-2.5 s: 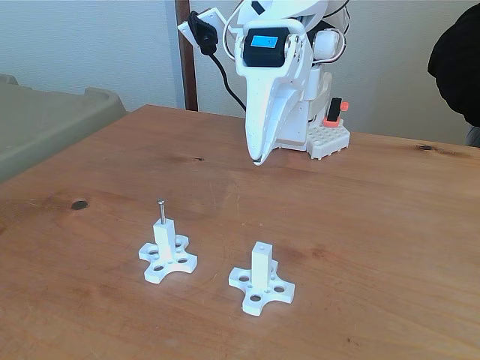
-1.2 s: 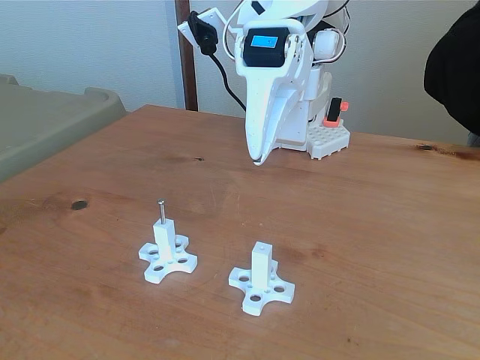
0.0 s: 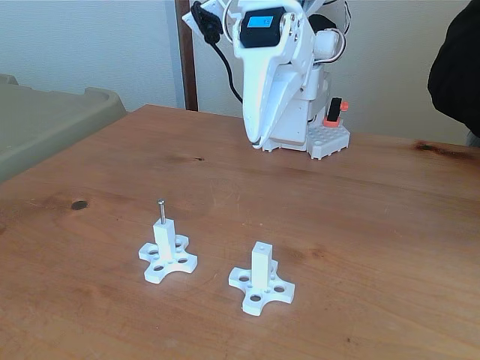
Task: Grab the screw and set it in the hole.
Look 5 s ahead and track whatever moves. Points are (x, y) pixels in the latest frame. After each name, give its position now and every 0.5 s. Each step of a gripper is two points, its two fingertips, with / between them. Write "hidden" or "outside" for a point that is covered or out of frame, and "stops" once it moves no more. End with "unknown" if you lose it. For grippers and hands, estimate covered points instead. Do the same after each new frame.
gripper: (256, 145)/(256, 145) (243, 127)/(243, 127) (207, 113)/(207, 113) (196, 120)/(196, 120) (185, 147)/(184, 147) (175, 160)/(166, 161) (175, 171)/(161, 174) (167, 180)/(151, 184) (165, 188)/(149, 192) (165, 194)/(149, 199) (172, 198)/(152, 205)

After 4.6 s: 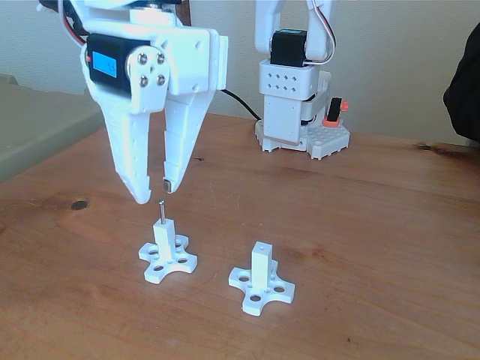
gripper: (165, 196)/(148, 201) (172, 198)/(152, 206) (173, 200)/(153, 209) (172, 207)/(152, 215) (170, 211)/(150, 220) (171, 213)/(151, 222) (168, 212)/(148, 221) (168, 212)/(149, 220) (168, 212)/(150, 220) (170, 214)/(154, 222) (170, 214)/(158, 220)

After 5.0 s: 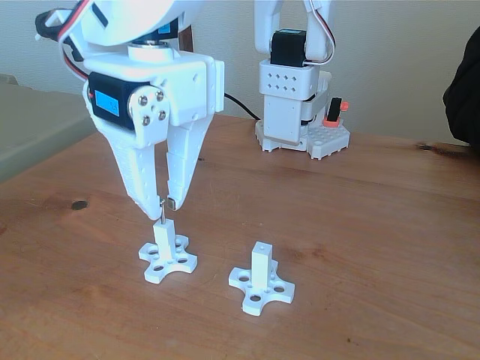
silver screw: (163, 212) (163, 212) (163, 212) (163, 212) (164, 210) (167, 205) (205, 207) (237, 215) (252, 222) (257, 225) (262, 228)
gripper: (170, 214)/(158, 220) (166, 216)/(156, 221) (168, 219)/(160, 223) (164, 221)/(162, 222) (159, 220)/(157, 220) (169, 211)/(167, 211) (209, 212)/(207, 213) (246, 219)/(245, 220) (260, 227)/(259, 228) (265, 233)/(264, 234) (269, 233)/(268, 234)

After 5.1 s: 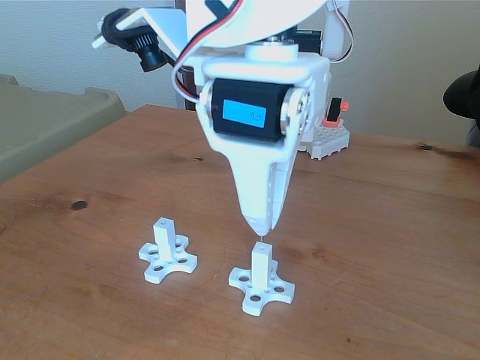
gripper: (269, 233)/(268, 234) (269, 233)/(268, 234) (269, 236)/(268, 237) (269, 236)/(268, 237) (268, 239)/(267, 241) (270, 240)/(269, 241) (273, 240)/(272, 241) (273, 240)/(272, 241) (273, 242)/(272, 243) stops

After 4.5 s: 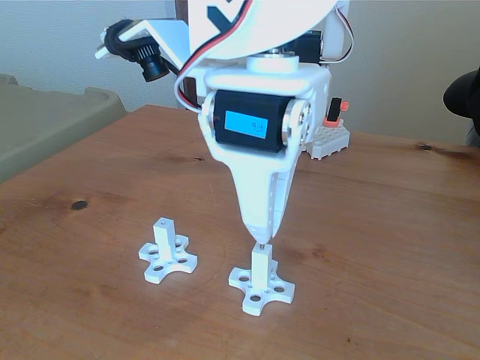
gripper: (269, 241)/(268, 242) (270, 243)/(269, 244) (270, 246)/(269, 247) (270, 246)/(269, 247) (270, 243)/(269, 245) (271, 242)/(267, 248) (274, 246)/(268, 256) (274, 247)/(259, 271) (277, 232)/(250, 277) (254, 185)/(212, 219) (241, 148)/(216, 156)

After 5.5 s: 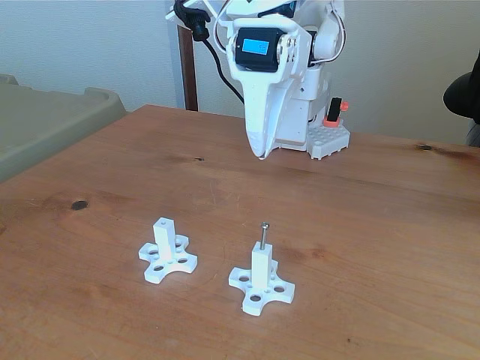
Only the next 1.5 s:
gripper: (255, 147)/(255, 147) (255, 164)/(255, 164) (255, 160)/(255, 160) (260, 161)/(260, 161)

